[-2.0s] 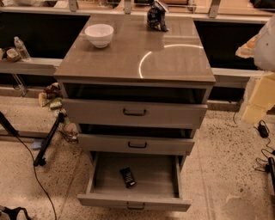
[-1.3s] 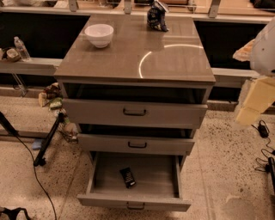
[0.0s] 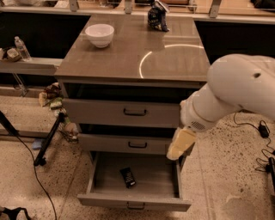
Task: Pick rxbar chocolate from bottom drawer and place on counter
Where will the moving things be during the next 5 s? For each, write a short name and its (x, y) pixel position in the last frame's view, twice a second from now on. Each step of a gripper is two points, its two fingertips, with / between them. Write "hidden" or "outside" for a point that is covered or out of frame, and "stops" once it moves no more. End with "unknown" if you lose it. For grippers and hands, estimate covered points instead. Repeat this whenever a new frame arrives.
robot gripper with yellow fingers: (170, 158)/(180, 104) (167, 160)/(179, 108) (159, 166)/(171, 118) (149, 174)/(160, 130) (139, 182)/(149, 143) (140, 181)/(153, 150) (142, 183)/(157, 159) (140, 180)/(156, 157) (138, 177)/(154, 156) (136, 178)/(151, 158) (131, 183)/(145, 164)

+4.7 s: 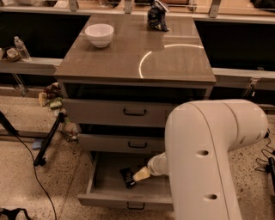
robot gripper with yellow fingers: (135, 179)/(150, 159) (129, 185)/(143, 166) (124, 187)/(138, 169) (119, 188)/(132, 170) (118, 187)/(129, 169) (118, 185)/(127, 167) (119, 185)/(129, 168) (121, 185)/(131, 170) (121, 184)/(132, 172) (122, 184)/(133, 173) (124, 182)/(132, 175)

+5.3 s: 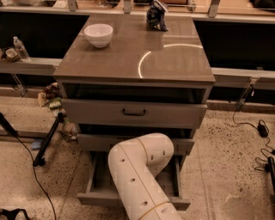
black rxbar chocolate bar: hidden hidden hidden hidden hidden (146, 168) (147, 169) (150, 168) (156, 165) (157, 157) (157, 152)
robot gripper with yellow fingers: (125, 181)/(131, 177) (125, 181)/(131, 176) (126, 179)/(132, 174) (129, 175)/(135, 170) (135, 173)/(140, 167) (141, 171)/(146, 165) (143, 171)/(147, 165) (145, 171)/(150, 164) (150, 168)/(156, 161) (152, 160)/(159, 152) (152, 156)/(159, 146)

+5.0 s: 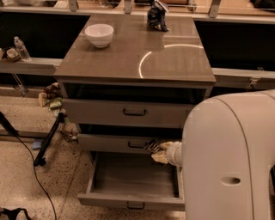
black rxbar chocolate bar: (157, 152) (160, 149) (165, 141) (162, 133) (160, 125) (160, 122) (161, 114) (166, 104) (179, 91) (190, 76) (186, 62)
robot gripper with yellow fingers: (152, 156)/(159, 146) (155, 153)/(163, 142) (159, 146)/(168, 135) (156, 138)/(165, 126) (153, 131)/(162, 116) (153, 127)/(162, 113) (153, 121)/(162, 107) (159, 110)/(168, 95) (173, 98)/(182, 83) (183, 83)/(193, 68) (181, 68)/(189, 53)

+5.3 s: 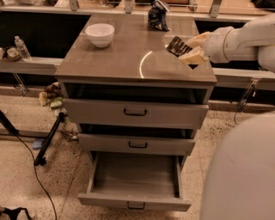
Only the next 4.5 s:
black rxbar chocolate bar: (183, 52) (175, 50) (167, 49) (162, 50) (162, 53) stops
robot gripper with yellow fingers: (179, 58)/(186, 43) (171, 56)/(178, 42) (163, 54)/(169, 40) (156, 55)/(164, 38) (155, 58)/(169, 31) (154, 60)/(174, 24) (154, 60)/(171, 27) (160, 58)/(178, 27) (177, 53)/(209, 15) (194, 47)/(239, 4)

